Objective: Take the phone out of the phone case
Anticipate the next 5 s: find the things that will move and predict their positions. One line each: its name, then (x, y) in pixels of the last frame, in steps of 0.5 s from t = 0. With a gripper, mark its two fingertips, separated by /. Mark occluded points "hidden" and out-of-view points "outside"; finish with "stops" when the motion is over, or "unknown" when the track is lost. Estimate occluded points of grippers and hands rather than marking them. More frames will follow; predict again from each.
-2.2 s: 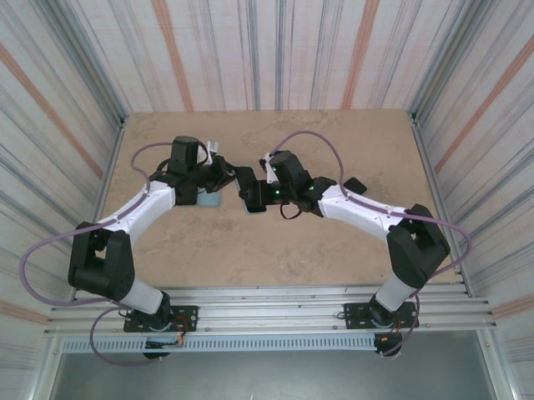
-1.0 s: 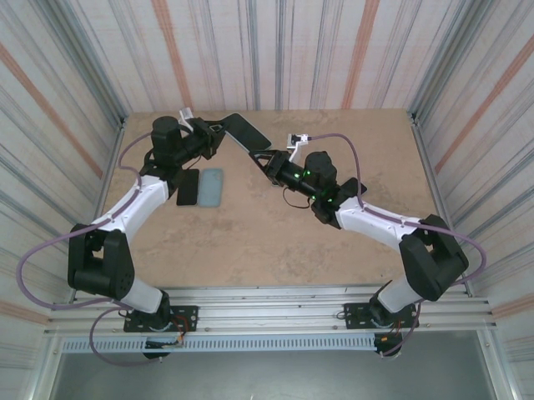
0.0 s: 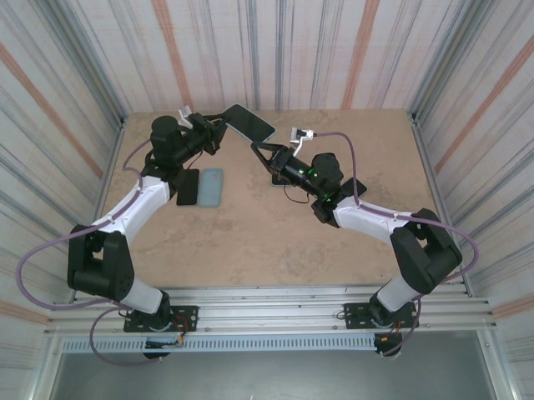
black phone with purple edge: (248, 123) (247, 121) (247, 123) (248, 127) (248, 140) (249, 144) (250, 148) stops
light blue phone case: (248, 124) (247, 123) (247, 124) (248, 127) (248, 140) (249, 144) (250, 148) stops
robot's left gripper: (230, 118)/(229, 115) (229, 116)/(228, 113) (229, 117)/(228, 114) (230, 108)/(231, 107) (239, 121)/(240, 122) (241, 125)/(241, 126) (244, 128)/(244, 129) stops
robot's right gripper: (253, 145)/(254, 146) (253, 145)/(254, 146) (254, 148)/(256, 148) (272, 158)/(280, 153) (272, 171)/(275, 157) (262, 182)/(262, 171) (261, 179)/(261, 173) (259, 183)/(259, 177) (260, 182)/(260, 179) (257, 180)/(257, 177) (257, 171)/(258, 167)

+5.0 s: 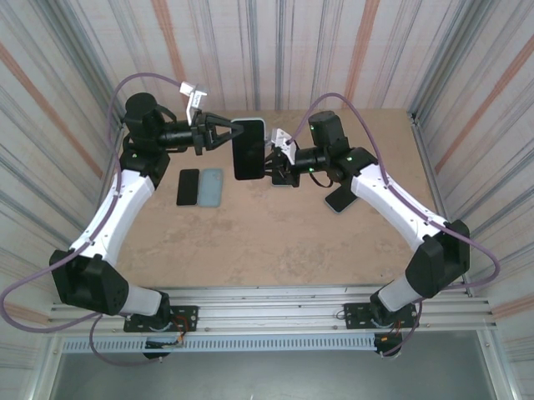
black phone with purple edge: (249, 149) (252, 157) (254, 152) (256, 146) (260, 142) (263, 139) (265, 132) (266, 128) stops
light blue phone case: (249, 149) (252, 157) (254, 152) (256, 147) (260, 144) (263, 142) (265, 135) stops
robot's left gripper: (243, 129)/(243, 130) (249, 132)/(249, 133) (247, 128)/(247, 126) (249, 126)/(249, 124) (253, 129)/(253, 125) (250, 135)/(252, 122) (239, 140)/(242, 123) (248, 158)/(250, 141) (259, 150)/(260, 136) (260, 147)/(260, 133) (263, 139)/(263, 133)
robot's right gripper: (257, 171)/(258, 166) (255, 174)/(257, 164) (257, 169)/(261, 166) (261, 160)/(262, 161) (264, 154)/(265, 155) (268, 149)/(268, 150) (269, 144)/(269, 145) (270, 136)/(271, 137) stops

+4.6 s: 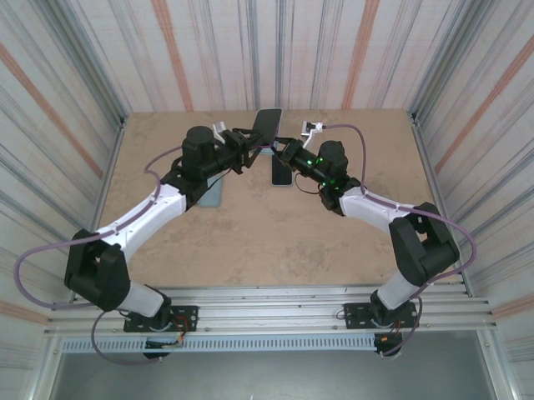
black phone with purple edge: (266, 128) (267, 126) (261, 125) (246, 136) (227, 160) (228, 173) (234, 178) (239, 182) (240, 185) stops
light blue phone case: (266, 131) (268, 132) (268, 136) (264, 147) (255, 165) (253, 173) (257, 175) (261, 177) (263, 180) (264, 184) (263, 186)
robot's left gripper: (261, 145)/(262, 132) (263, 136)/(263, 133) (261, 137)/(261, 135) (244, 140)/(244, 137) (225, 175)/(225, 173) (227, 182)/(228, 180) (235, 187)/(236, 185) (238, 193)/(239, 189) (236, 204)/(239, 193) (234, 207)/(239, 194) (228, 209)/(233, 196)
robot's right gripper: (267, 139)/(267, 140) (268, 137)/(269, 138) (270, 144)/(270, 145) (269, 156)/(270, 157) (257, 176)/(258, 177) (255, 181)/(256, 182) (262, 186)/(263, 187) (264, 184)/(265, 185) (265, 186)/(266, 187) (268, 191)/(269, 192) (266, 193)/(268, 193)

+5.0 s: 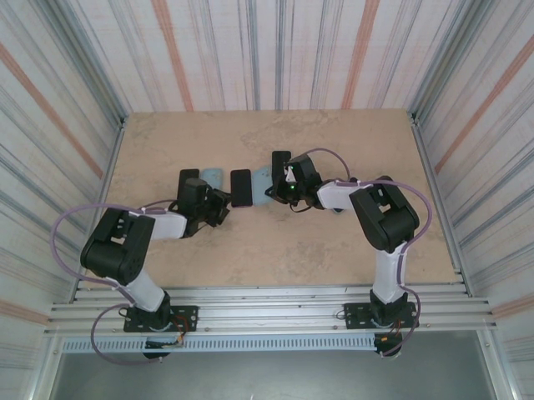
robot's left gripper: (228, 209)/(233, 196) (227, 206)/(233, 193) (229, 201)/(235, 188) (229, 200)/(236, 187) (232, 196)/(239, 183) (232, 200)/(241, 188) (232, 202)/(241, 190) (230, 201)/(240, 190) (227, 207)/(237, 196) stops
robot's right gripper: (266, 193)/(268, 193) (266, 192)/(269, 193) (263, 193)/(273, 195) (264, 189)/(280, 191) (274, 162)/(295, 165) (272, 162)/(295, 163) (272, 161)/(295, 162) (272, 163)/(295, 165) (270, 164)/(292, 166) (270, 164)/(292, 165) (267, 160)/(289, 161)

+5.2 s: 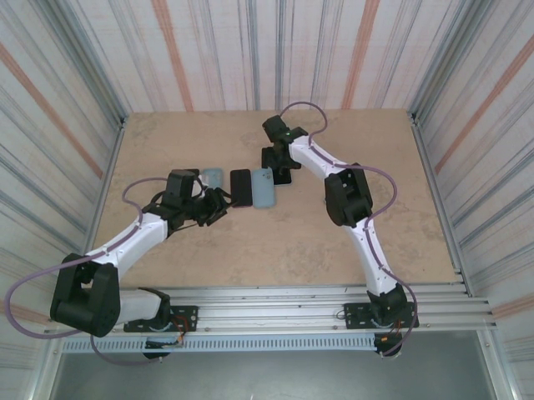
black phone in light blue case: (280, 168) (285, 168) (290, 168) (294, 176) (294, 180) (294, 179) (288, 172) (277, 168) (279, 168) (281, 158) (283, 148)
robot's left gripper: (227, 211)/(237, 200) (227, 213)/(237, 202) (227, 211)/(238, 200) (228, 210)/(238, 199) (229, 209)/(239, 198) (230, 208)/(240, 198) (240, 194)/(249, 185) (258, 171)/(267, 164) (272, 157)/(277, 154) (277, 153)/(279, 152) (275, 138)/(277, 137)
robot's right gripper: (268, 164)/(290, 165) (271, 167)/(293, 167) (281, 165)/(301, 165) (284, 177)/(303, 174) (284, 185)/(305, 183) (285, 186)/(304, 184) (280, 177)/(299, 177) (268, 176)/(286, 174) (270, 175)/(287, 175) (275, 172)/(290, 172) (286, 168)/(301, 168)

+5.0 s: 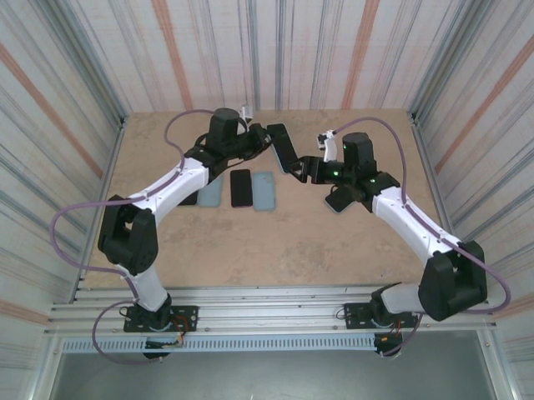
black phone in light blue case: (283, 148) (284, 136) (290, 126) (289, 123) (290, 122) (289, 122) (287, 123) (283, 122) (277, 118) (279, 122) (280, 126)
robot's left gripper: (275, 137)/(276, 135) (273, 128)/(274, 126) (277, 120)/(277, 118) (276, 119)/(276, 116) (276, 117)/(276, 115) (276, 117)/(276, 115) (274, 117)/(273, 115) (274, 119)/(274, 117) (267, 105)/(267, 103) (272, 107)/(273, 107) (275, 112)/(275, 113)
robot's right gripper: (286, 167)/(301, 168) (290, 157)/(292, 163) (294, 147)/(294, 149) (294, 142)/(294, 144) (295, 141)/(294, 143) (295, 143)/(295, 144) (292, 145)/(293, 146) (294, 148)/(295, 149) (309, 153)/(312, 153) (301, 158)/(304, 151) (292, 164)/(292, 159)

